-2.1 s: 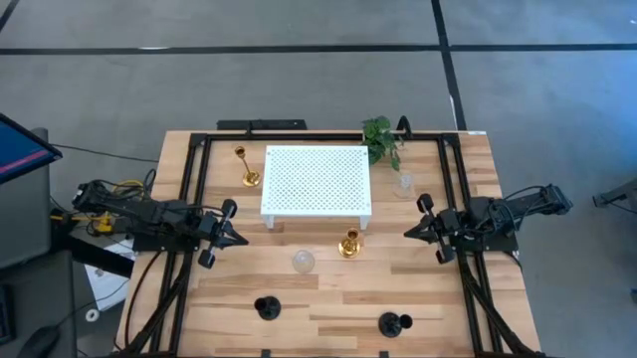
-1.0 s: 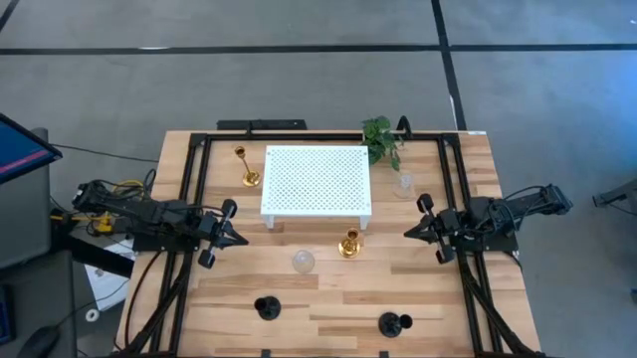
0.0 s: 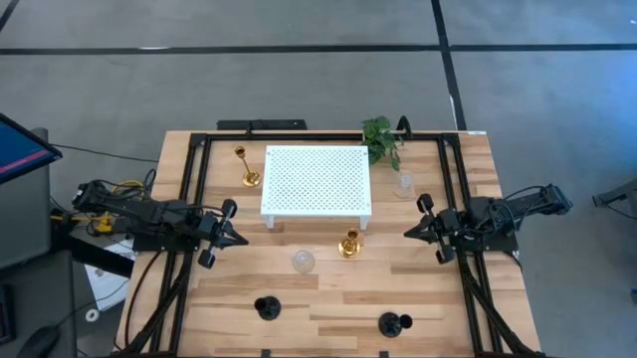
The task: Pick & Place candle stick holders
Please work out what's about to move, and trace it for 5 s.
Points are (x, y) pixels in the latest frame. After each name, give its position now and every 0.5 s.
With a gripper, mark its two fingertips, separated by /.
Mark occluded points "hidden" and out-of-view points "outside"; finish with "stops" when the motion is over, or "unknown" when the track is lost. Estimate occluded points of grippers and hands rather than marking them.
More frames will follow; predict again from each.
robot's left gripper: (249, 244)/(249, 244) (249, 244)/(249, 244) (249, 244)/(249, 244) (252, 232)/(252, 232) (252, 222)/(252, 223) (251, 209)/(251, 209) (254, 196)/(254, 196) (263, 187)/(263, 187) (262, 183)/(262, 184) (262, 182)/(262, 183) (252, 174)/(252, 174)
robot's right gripper: (404, 235)/(404, 235) (404, 235)/(404, 235) (404, 235)/(404, 235) (402, 221)/(402, 221) (406, 201)/(406, 201) (409, 191)/(409, 191) (411, 188)/(411, 188) (414, 179)/(414, 179) (405, 175)/(405, 175) (396, 176)/(396, 176) (394, 173)/(394, 173)

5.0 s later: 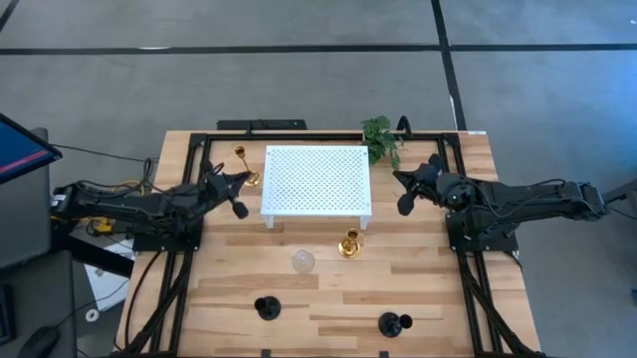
robot's left gripper: (252, 174)/(252, 174) (240, 178)/(240, 178) (239, 183)/(239, 183) (243, 179)/(243, 179) (245, 171)/(245, 171) (244, 170)/(245, 170) (243, 166)/(250, 172) (236, 154)/(251, 163) (233, 152)/(248, 160) (237, 153)/(247, 158) (245, 158)/(246, 158)

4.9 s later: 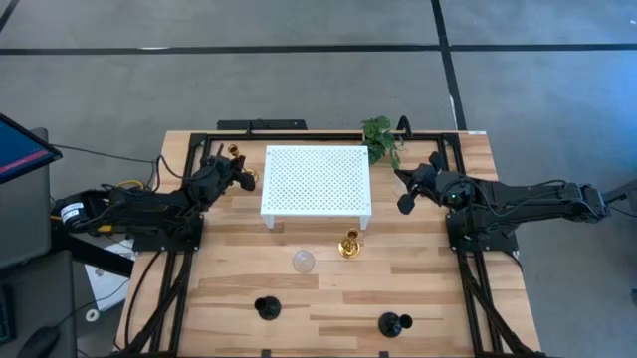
tall gold candlestick holder: (243, 165) (242, 156) (246, 137) (269, 142) (284, 145) (292, 147) stops
robot's left gripper: (244, 157)/(244, 157) (245, 149)/(246, 149) (249, 125)/(249, 125) (274, 133)/(275, 134) (298, 135)/(298, 136) (298, 139)/(298, 139) (296, 140)/(298, 141) (292, 134)/(297, 140) (290, 132)/(300, 145) (281, 139)/(292, 155) (274, 158)/(281, 175)

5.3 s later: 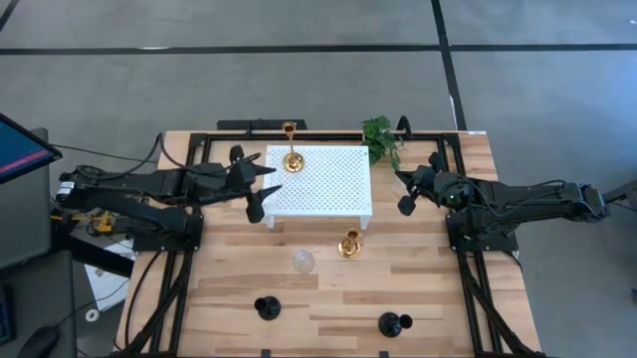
robot's left gripper: (275, 171)/(280, 186) (274, 192)/(276, 200) (271, 206)/(271, 206) (255, 218)/(255, 219) (251, 230)/(251, 231) (251, 230)/(251, 231) (252, 230)/(252, 230) (256, 233)/(256, 234) stops
robot's right gripper: (395, 172)/(395, 172) (395, 172)/(395, 172) (395, 172)/(395, 172) (395, 172)/(395, 172) (388, 189)/(388, 189) (406, 255)/(406, 255) (418, 275)/(418, 275) (417, 284)/(417, 284) (413, 294)/(407, 285) (408, 309)/(398, 296) (403, 329)/(393, 316)

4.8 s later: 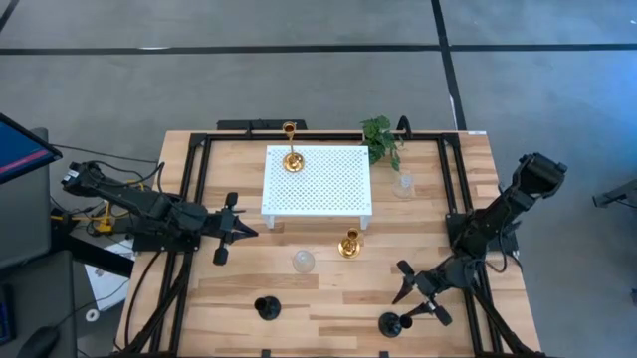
tall black candlestick holder: (395, 324) (395, 324) (392, 324) (391, 311) (393, 288) (389, 258) (387, 228) (379, 204) (366, 179) (356, 157) (352, 149)
robot's left gripper: (258, 233)/(258, 234) (258, 233)/(257, 234) (258, 233)/(258, 234) (258, 233)/(257, 234) (258, 233)/(257, 234) (258, 231)/(258, 232) (260, 226)/(260, 226) (261, 223)/(261, 223) stops
robot's right gripper: (403, 319)/(394, 306) (401, 331)/(392, 320) (395, 325)/(394, 325) (388, 307)/(387, 307) (392, 285)/(392, 285) (390, 256)/(390, 256) (380, 212)/(380, 212) (383, 195)/(383, 195) (357, 172)/(357, 172) (352, 146)/(352, 146) (350, 137)/(350, 137)

